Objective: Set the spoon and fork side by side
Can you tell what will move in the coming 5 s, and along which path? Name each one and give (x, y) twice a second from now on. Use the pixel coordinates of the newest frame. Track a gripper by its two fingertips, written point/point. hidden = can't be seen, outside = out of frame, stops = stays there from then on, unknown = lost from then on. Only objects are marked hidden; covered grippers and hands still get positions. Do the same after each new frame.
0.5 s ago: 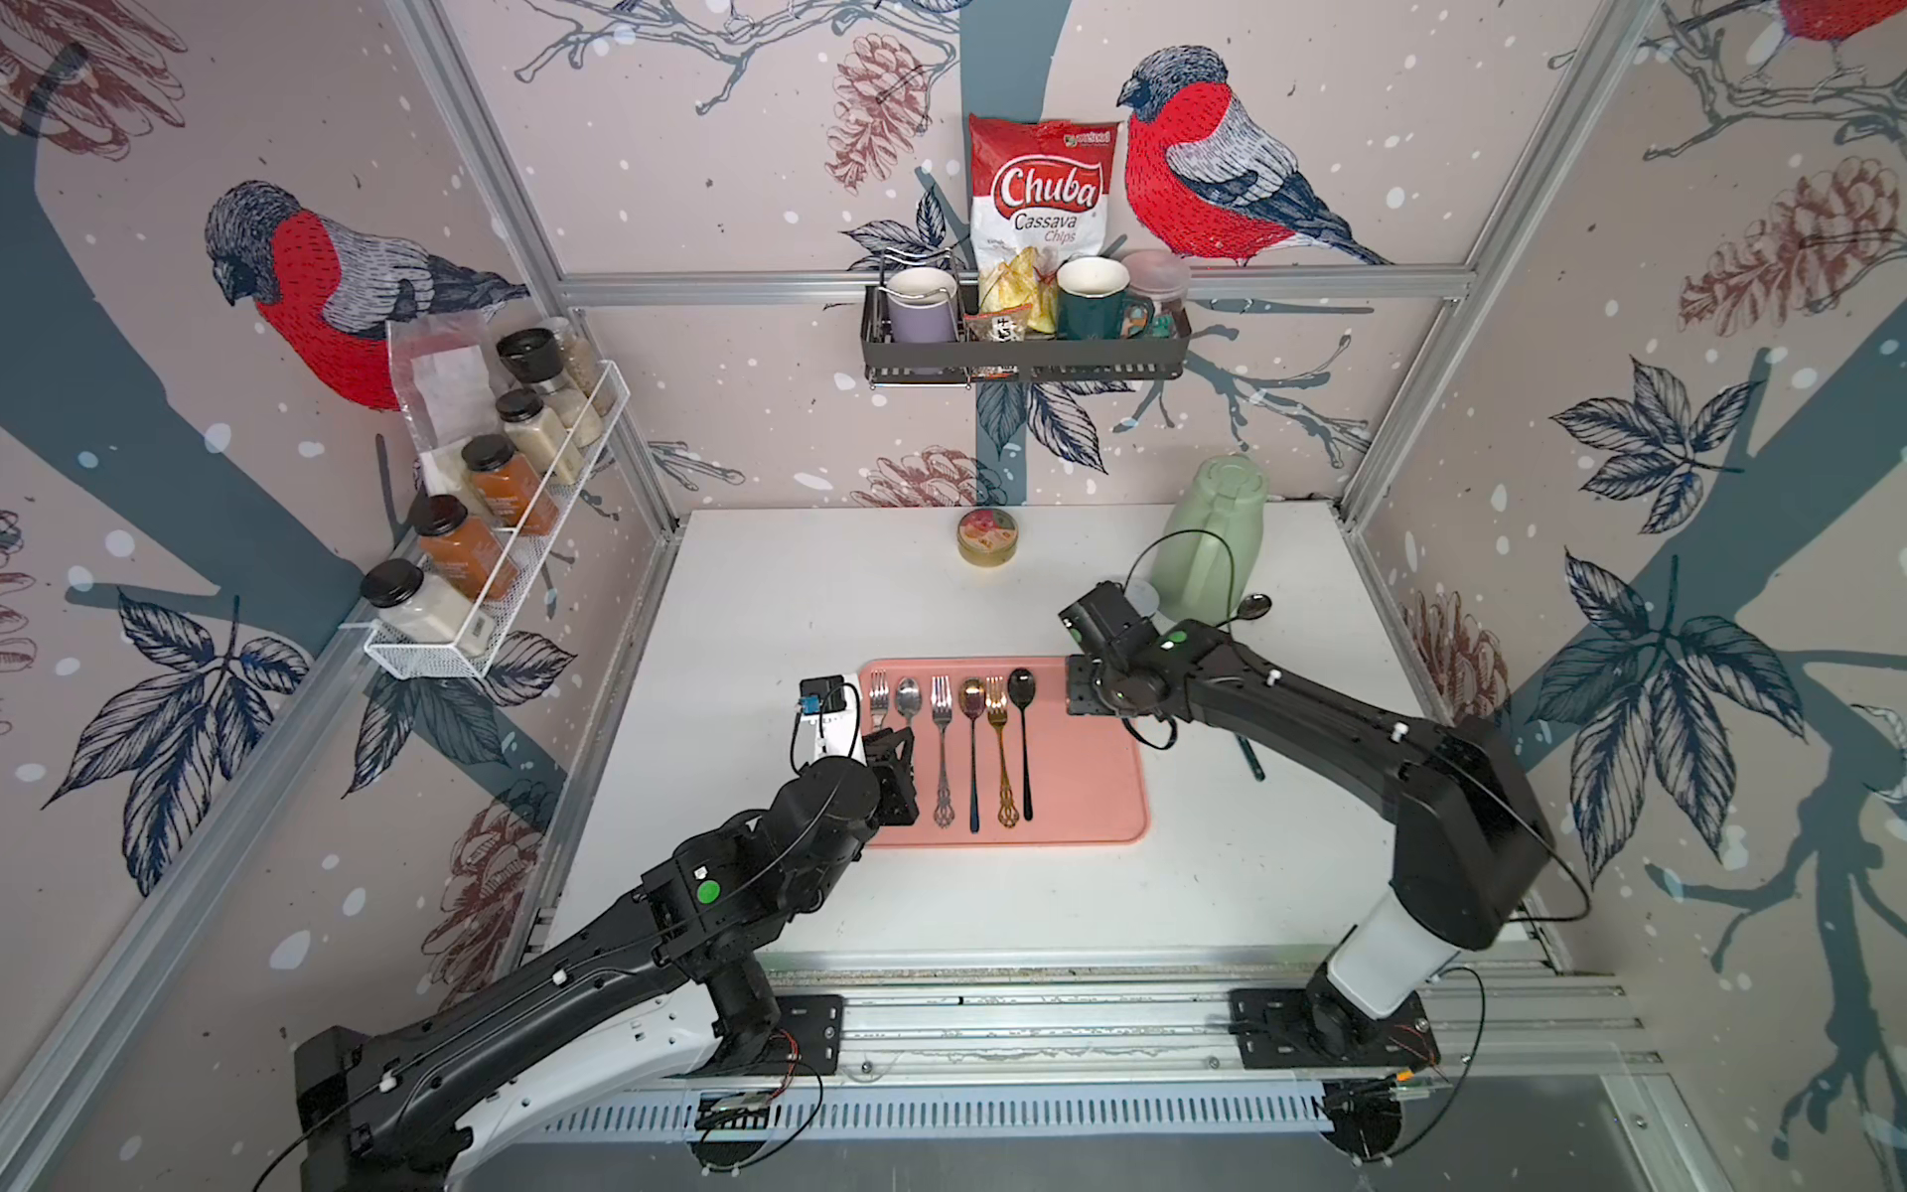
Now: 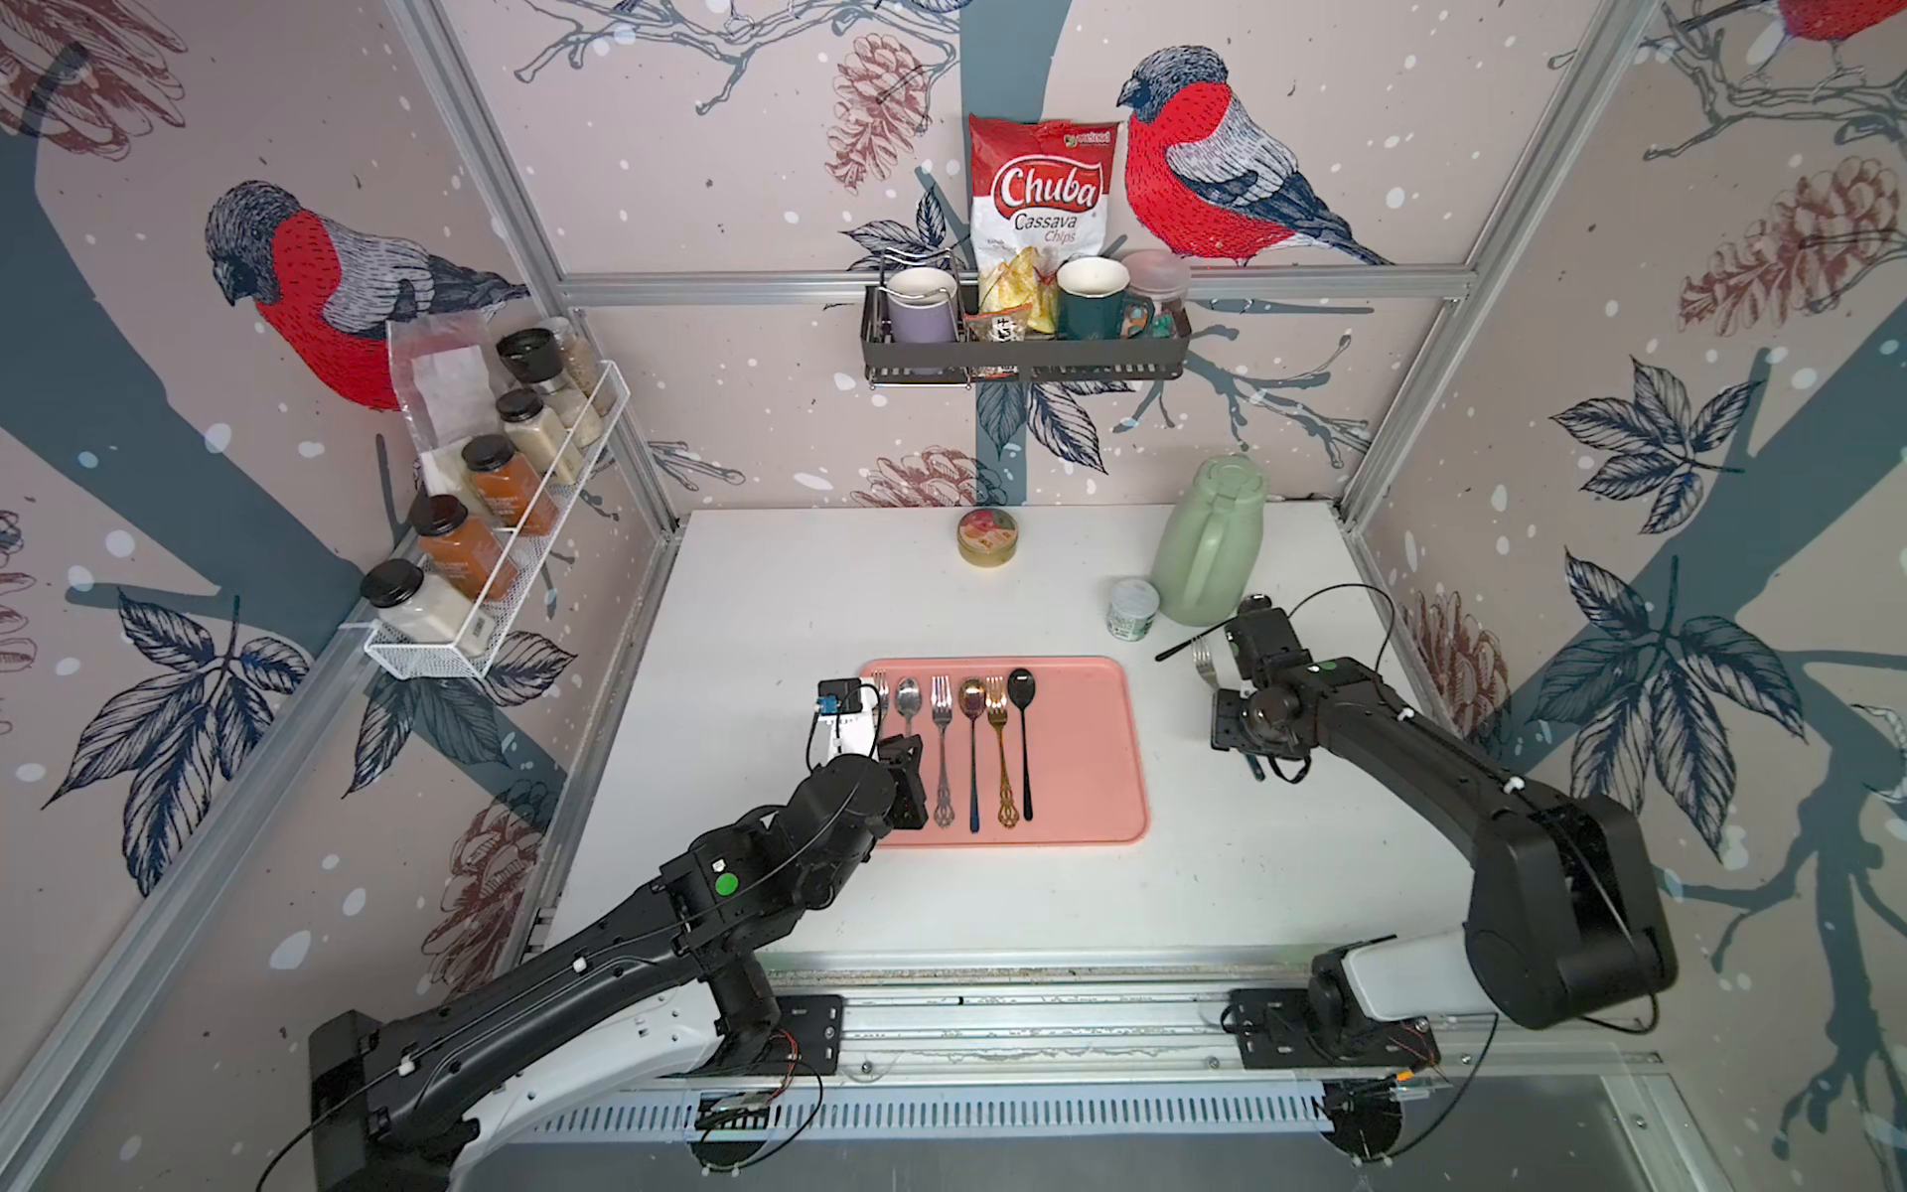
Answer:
fork with dark teal handle: (1231, 718) (1222, 716) (1213, 713) (1178, 716) (1124, 723) (1070, 730) (1050, 735) stops
robot's right gripper: (1219, 731)/(1263, 737) (1225, 740)/(1258, 744) (1222, 739)/(1231, 740) (1138, 733)/(1145, 733) (1062, 742)/(1069, 743) (1048, 758)/(1055, 758) (1047, 763)/(1055, 763) (1057, 733)/(1093, 736) (1176, 685)/(1211, 699) (1183, 652)/(1214, 666) (1174, 639)/(1204, 651)

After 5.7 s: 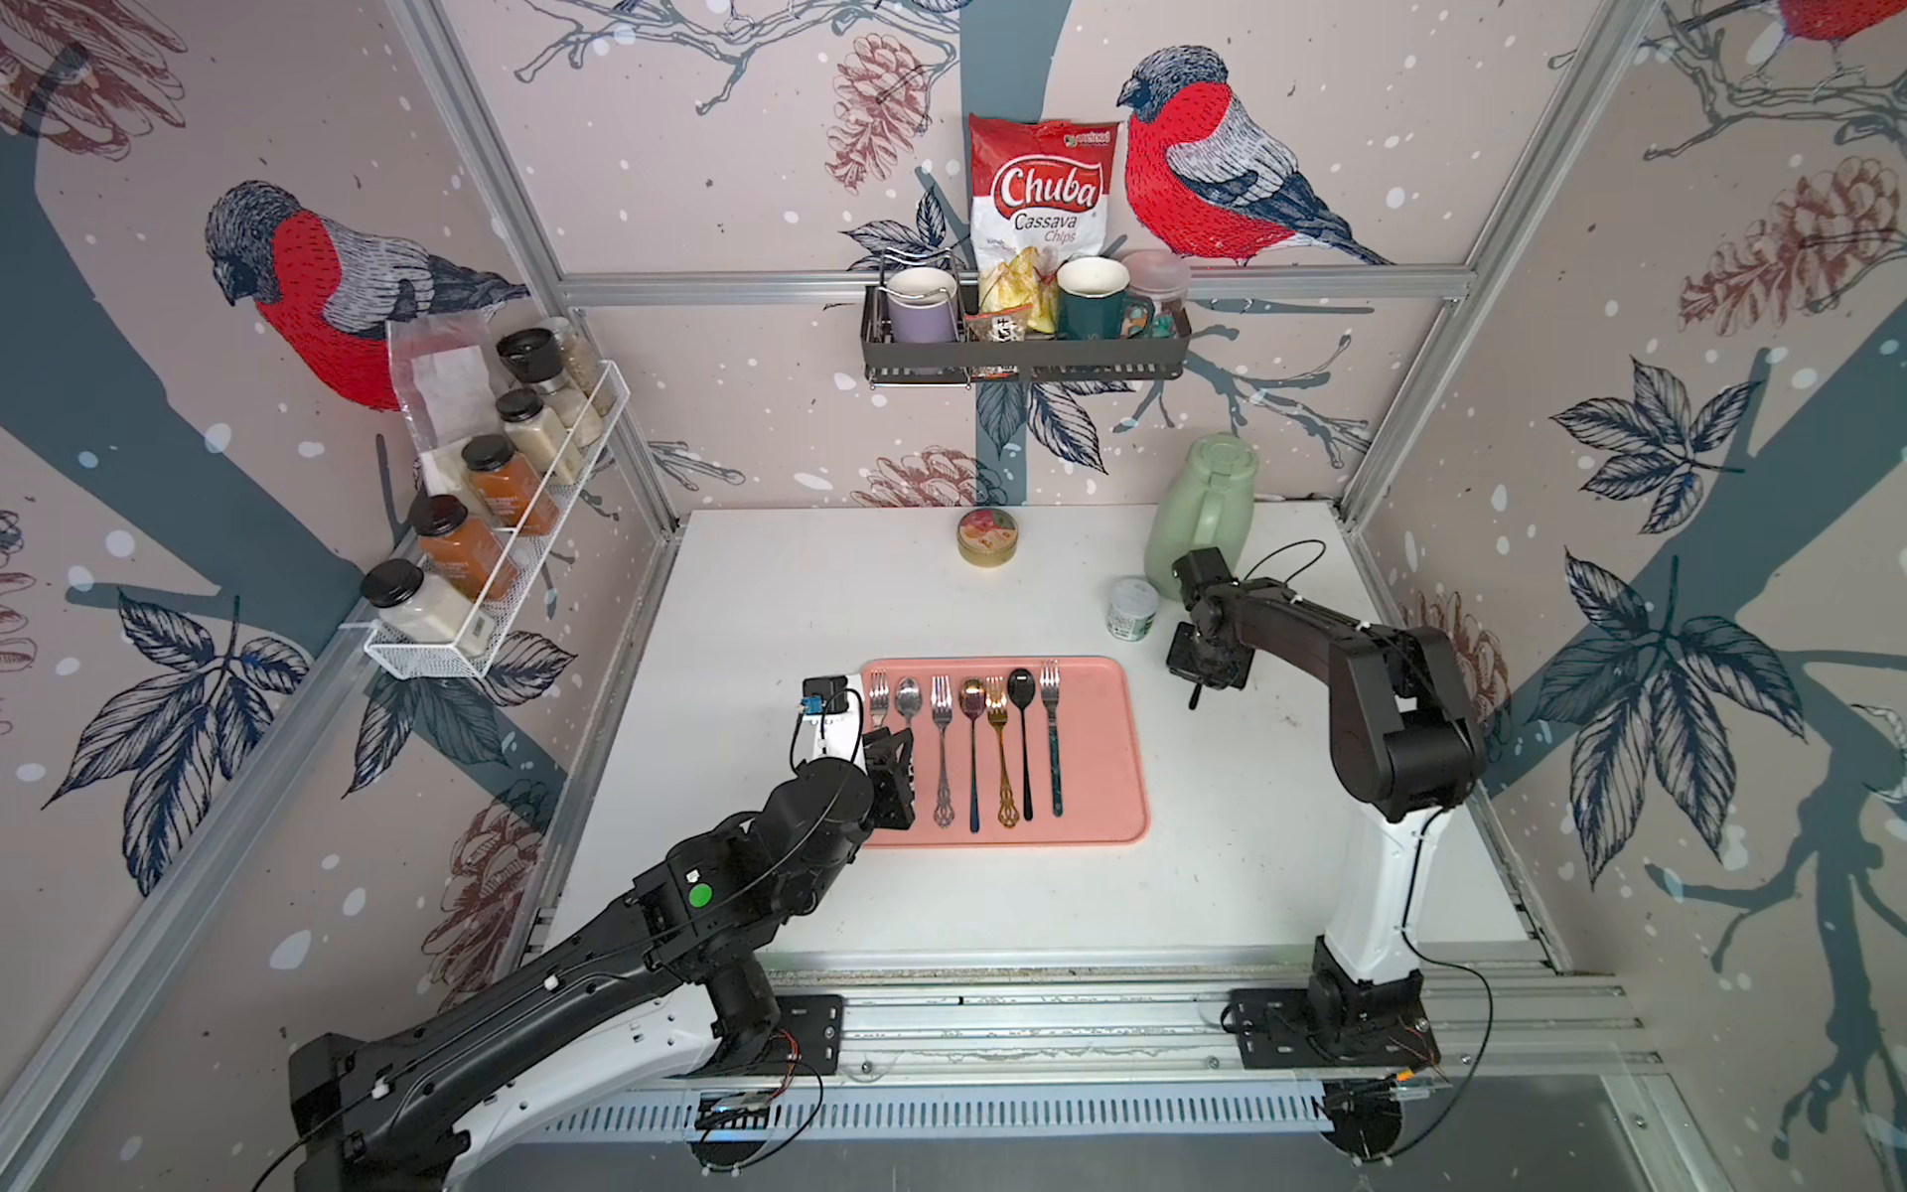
black spoon: (1210, 650) (1214, 687) (1216, 709) (1215, 708) (1193, 705) (1123, 715) (1108, 728) (1093, 740) stops
robot's left gripper: (892, 733)/(911, 733) (893, 733)/(912, 734) (886, 733)/(906, 733) (886, 733)/(907, 734) (886, 732)/(907, 732) (883, 733)/(904, 733) (879, 735)/(901, 735) (876, 735)/(899, 735) (824, 705)/(887, 706) (737, 698)/(811, 681) (692, 706)/(764, 686)
robot's right gripper: (1197, 677)/(1204, 679) (1211, 729)/(1229, 735) (1211, 699)/(1240, 710) (1209, 705)/(1222, 709) (1205, 692)/(1207, 692) (1104, 710)/(1108, 709) (1084, 735)/(1086, 735) (1071, 735)/(1098, 735) (1131, 659)/(1177, 662) (1245, 669)/(1324, 685) (1276, 679)/(1348, 701)

